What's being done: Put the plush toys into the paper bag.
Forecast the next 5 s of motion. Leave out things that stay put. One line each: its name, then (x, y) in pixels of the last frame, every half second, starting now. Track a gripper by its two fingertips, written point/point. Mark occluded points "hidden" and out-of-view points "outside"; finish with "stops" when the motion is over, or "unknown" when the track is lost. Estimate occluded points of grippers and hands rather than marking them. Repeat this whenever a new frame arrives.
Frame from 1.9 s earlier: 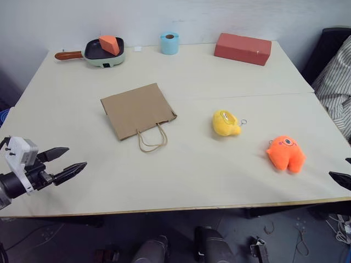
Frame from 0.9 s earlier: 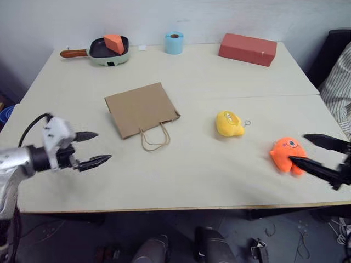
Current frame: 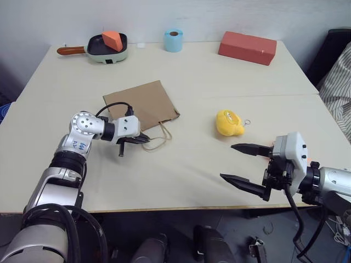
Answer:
brown paper bag: (141, 108) (151, 116) (173, 136) (172, 140) (169, 143) (165, 146) (161, 145) (161, 143) (165, 142) (169, 141) (172, 142)
yellow plush toy: (229, 123) (228, 122) (226, 122) (222, 121) (219, 121) (216, 121) (214, 121) (215, 121) (217, 121) (220, 122) (225, 122)
orange plush toy: (290, 155) (288, 154) (286, 153) (283, 151) (280, 149) (276, 147) (274, 146) (274, 146) (278, 148) (281, 149) (285, 152)
left gripper: (149, 138)/(150, 141) (165, 122)/(167, 124) (186, 128)/(187, 130) (193, 122)/(193, 125) (198, 116)/(198, 118) (200, 115)/(201, 118) (198, 114)/(198, 116) (197, 112)/(197, 115) (195, 113)/(195, 115) (193, 113)/(193, 115) (192, 117)/(192, 120)
right gripper: (230, 146)/(220, 175) (235, 140)/(220, 166) (201, 138)/(198, 143) (177, 145)/(175, 149) (162, 148)/(161, 151) (155, 148)/(154, 153) (149, 146)/(149, 151) (159, 145)/(159, 150) (186, 148)/(186, 152) (213, 151)/(212, 154) (272, 143)/(267, 147)

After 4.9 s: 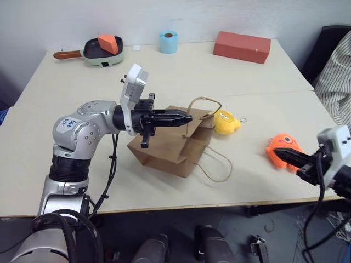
brown paper bag: (172, 142) (171, 143) (169, 143) (168, 142) (168, 142) (162, 136) (167, 135) (174, 137) (175, 138) (175, 135) (164, 131)
yellow plush toy: (225, 122) (223, 122) (219, 120) (238, 124) (206, 138) (173, 140) (170, 141) (176, 144) (177, 145) (175, 144) hidden
orange plush toy: (285, 152) (283, 151) (280, 150) (278, 148) (279, 148) (280, 149) (281, 150) (280, 149) (271, 146) (203, 142) (179, 138)
left gripper: (192, 117)/(192, 119) (192, 120)/(192, 122) (189, 119)/(189, 121) (189, 118)/(189, 120) (192, 118)/(192, 120) (193, 119)/(193, 122) (192, 120)/(192, 123) (193, 120)/(193, 122) (193, 119)/(193, 121) (194, 121)/(194, 123) (195, 127)/(195, 129)
right gripper: (274, 149)/(273, 151) (264, 120)/(243, 132) (218, 118)/(210, 129) (244, 128)/(236, 136) (212, 140)/(206, 148) (175, 141)/(171, 150) (215, 142)/(203, 156) (260, 145)/(248, 156) (272, 146)/(267, 148) (206, 139)/(202, 141) (182, 132)/(180, 134)

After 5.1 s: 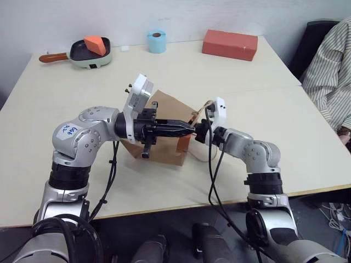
brown paper bag: (161, 130) (160, 128) (161, 129) (163, 128) (201, 132) (211, 136) (214, 137) (214, 134) (212, 130) (217, 141) (208, 153)
orange plush toy: (177, 136) (175, 135) (177, 134) (179, 132) (206, 125) (211, 129) (211, 132) (212, 130) (210, 125) hidden hidden
left gripper: (195, 128)/(195, 130) (192, 121)/(192, 123) (191, 115)/(191, 117) (190, 113)/(190, 115) (188, 92)/(189, 94) (181, 90)/(184, 98) (176, 118)/(181, 136) (182, 138)/(188, 161) (193, 128)/(201, 146) (191, 136)/(192, 138) (181, 144)/(181, 146)
right gripper: (180, 130)/(178, 133) (191, 130)/(185, 136) (219, 151)/(205, 154) (211, 146)/(206, 148) (226, 104)/(225, 106) (235, 102)/(230, 108) (242, 138)/(234, 148) (218, 152)/(215, 158) (202, 152)/(201, 154) (254, 159)/(250, 164) (301, 163)/(289, 197)

